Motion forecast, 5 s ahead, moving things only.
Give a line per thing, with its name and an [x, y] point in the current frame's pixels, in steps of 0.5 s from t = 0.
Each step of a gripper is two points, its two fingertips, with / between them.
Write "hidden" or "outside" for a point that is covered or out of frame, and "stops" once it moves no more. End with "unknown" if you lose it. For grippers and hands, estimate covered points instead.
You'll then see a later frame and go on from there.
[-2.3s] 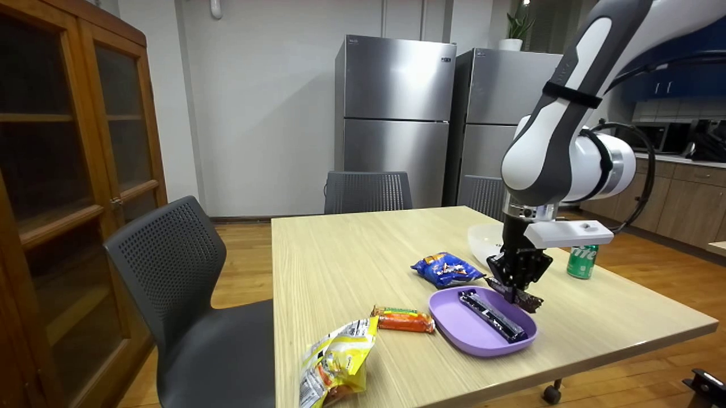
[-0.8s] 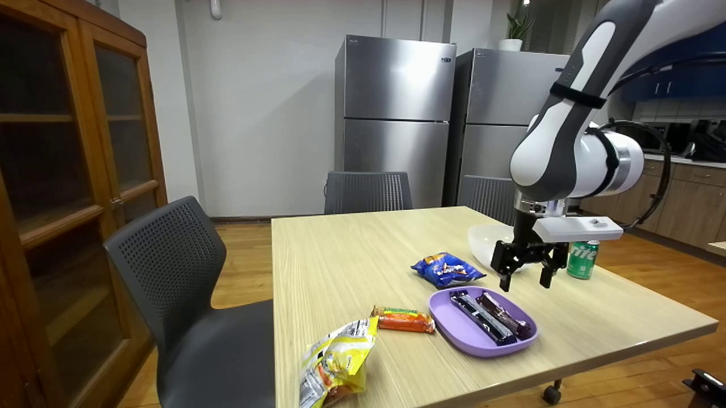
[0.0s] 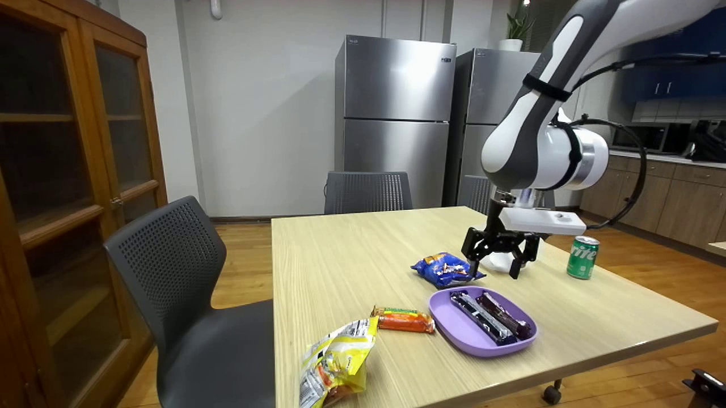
blue chip bag: [447, 270] [447, 270] [447, 270] [446, 271] [441, 268] [438, 266] [436, 264] [443, 254] [445, 256] [443, 264] [442, 265]
gripper: [511, 276]/[475, 276] [488, 274]/[452, 270] [474, 281]/[438, 276] [469, 283]/[434, 277] [459, 283]/[439, 280] [449, 283]/[448, 283] [448, 282]/[448, 281] [449, 256]/[449, 256] [453, 235]/[452, 235] [457, 230]/[455, 230] [476, 246]/[453, 245]

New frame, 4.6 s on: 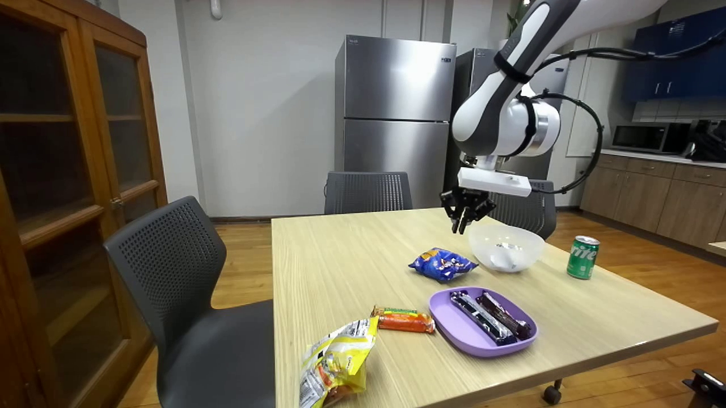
gripper: [460, 232]/[454, 232] [480, 250]/[454, 248] [490, 267]/[454, 264] [492, 275]/[455, 270] [489, 276]/[452, 269] [483, 279]/[447, 271] [480, 280]/[444, 271] [479, 280]/[444, 271] [478, 281]/[445, 271] [466, 280]/[453, 276] [460, 279]/[459, 279]

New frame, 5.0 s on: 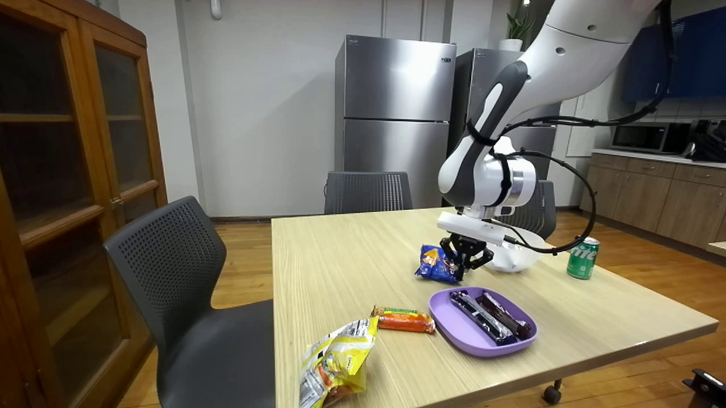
blue chip bag: [439, 264] [438, 264] [440, 261] [449, 258] [449, 249] [456, 233] [467, 218] [482, 203] [491, 208] [500, 215] [500, 227]
gripper: [460, 279]/[459, 279] [459, 275]/[459, 275] [459, 259]/[459, 259] [463, 244]/[462, 244] [463, 234]/[462, 234] [466, 219]/[466, 219] [482, 197]/[482, 197] [495, 187]/[495, 186] [510, 189]/[510, 189] [512, 198]/[512, 198] [509, 213]/[508, 213]

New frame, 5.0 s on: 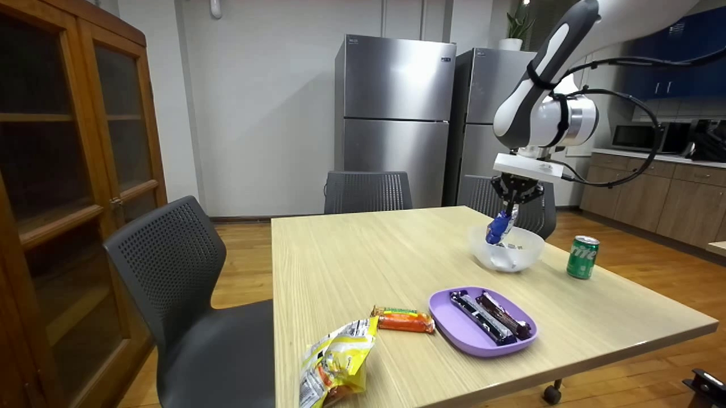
gripper: [509, 213]/[508, 213] [516, 221]/[504, 218] [527, 211]/[497, 204] [527, 201]/[493, 194] [515, 202]/[480, 197] [494, 210]/[458, 205] [477, 220]/[441, 218] [466, 233]/[434, 241] [458, 250]/[437, 269] [451, 258]/[442, 284] [444, 265]/[446, 296]

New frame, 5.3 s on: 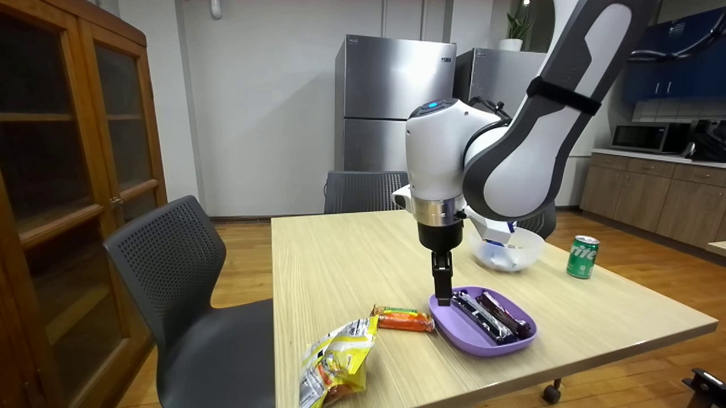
gripper: [440, 271]/[445, 303] [432, 280]/[434, 312] [422, 281]/[423, 312] [408, 284]/[408, 314] [404, 287]/[404, 316] [404, 287]/[404, 316] [406, 292]/[406, 322] [403, 297]/[403, 328] [402, 303]/[401, 331] [398, 312]/[398, 325] [395, 313]/[395, 327]

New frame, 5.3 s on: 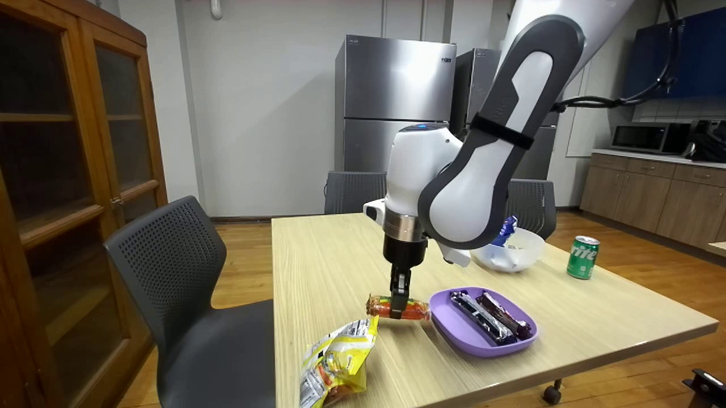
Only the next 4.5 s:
orange snack bar: [398, 308] [400, 295] [428, 301] [464, 315] [489, 314] [489, 314] [484, 314] [476, 313] [467, 321] [465, 324]
gripper: [394, 303]/[395, 317] [395, 288]/[395, 302] [424, 295]/[422, 309] [463, 311]/[460, 324] [488, 307]/[482, 318] [491, 306]/[482, 315] [484, 308]/[473, 316] [476, 306]/[464, 313] [473, 308]/[459, 315] [473, 296]/[448, 312]

